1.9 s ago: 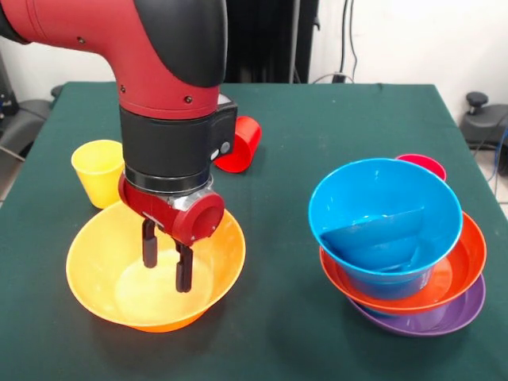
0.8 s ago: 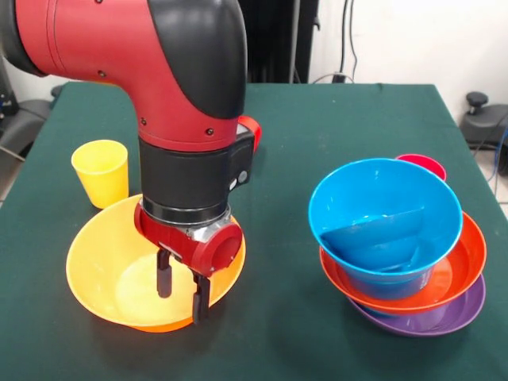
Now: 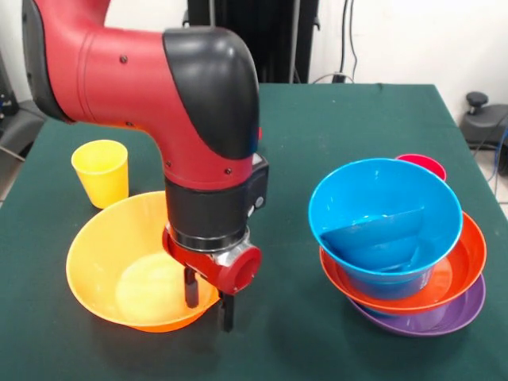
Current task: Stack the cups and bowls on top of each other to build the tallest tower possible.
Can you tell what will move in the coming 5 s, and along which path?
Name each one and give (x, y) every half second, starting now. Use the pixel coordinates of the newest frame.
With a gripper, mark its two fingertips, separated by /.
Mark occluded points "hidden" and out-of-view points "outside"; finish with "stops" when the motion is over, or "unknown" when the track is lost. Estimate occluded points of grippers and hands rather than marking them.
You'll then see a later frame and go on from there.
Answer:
large orange bowl: (156, 262) (148, 263) (142, 265) (174, 242) (219, 182) (257, 119) (278, 91) (290, 120) (285, 167) (275, 192) (292, 189)
gripper: (219, 326)/(195, 308) (211, 323)/(197, 312) (204, 317)/(195, 310) (208, 270)/(208, 270) (261, 198)/(261, 198) (321, 115)/(321, 115) (366, 78)/(366, 78) (369, 126)/(369, 126) (352, 192)/(352, 192) (349, 216)/(349, 216) (369, 210)/(369, 210)

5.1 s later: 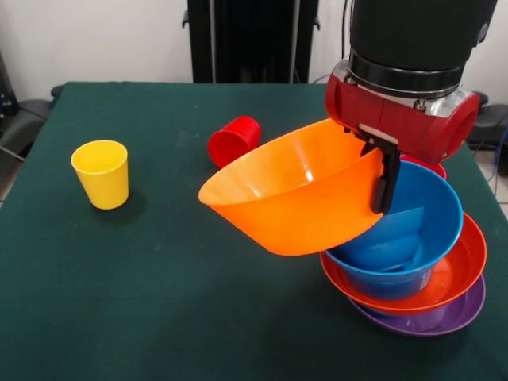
large orange bowl: (295, 187) (293, 186) (311, 182) (344, 176) (372, 176) (387, 188) (368, 193) (357, 204) (355, 210) (363, 211) (389, 215)
large blue bowl: (385, 226) (385, 226) (385, 226) (385, 226) (385, 227) (385, 228) (384, 231) (379, 235) (378, 237) (378, 238) (387, 242)
red-orange plate: (402, 256) (402, 256) (402, 256) (402, 256) (403, 256) (403, 256) (403, 256) (405, 251) (407, 249) (407, 249) (414, 255)
gripper: (370, 209)/(370, 209) (370, 206)/(370, 206) (375, 204)/(375, 204) (410, 199)/(410, 199) (450, 201)/(450, 201) (453, 218)/(453, 218) (451, 233)/(424, 214) (430, 222)/(430, 222) (431, 221)/(431, 221) (429, 219)/(429, 219) (491, 237)/(491, 237)

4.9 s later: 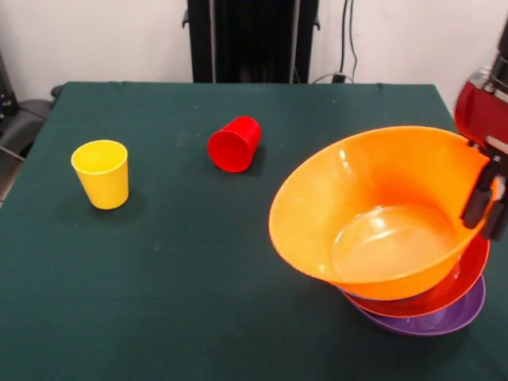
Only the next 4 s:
large orange bowl: (382, 212) (417, 225) hidden hidden hidden hidden hidden hidden hidden
large blue bowl: (381, 240) (411, 251) (449, 313) (460, 288) (471, 277) (469, 286) (472, 287) stops
small blue bowl: hidden hidden (440, 335) (452, 304) (468, 295) (467, 303) (471, 303) stops
red-orange plate: (409, 253) (434, 264) (441, 260) (444, 251) stops
purple plate: (413, 286) (413, 286) (410, 275) stops
gripper: (476, 233)/(476, 233) outside outside/(503, 223) outside/(476, 231) outside/(472, 233) (505, 239)/(465, 207) (480, 186)/(443, 157) (405, 118)/(376, 94) (331, 92)/(308, 71)

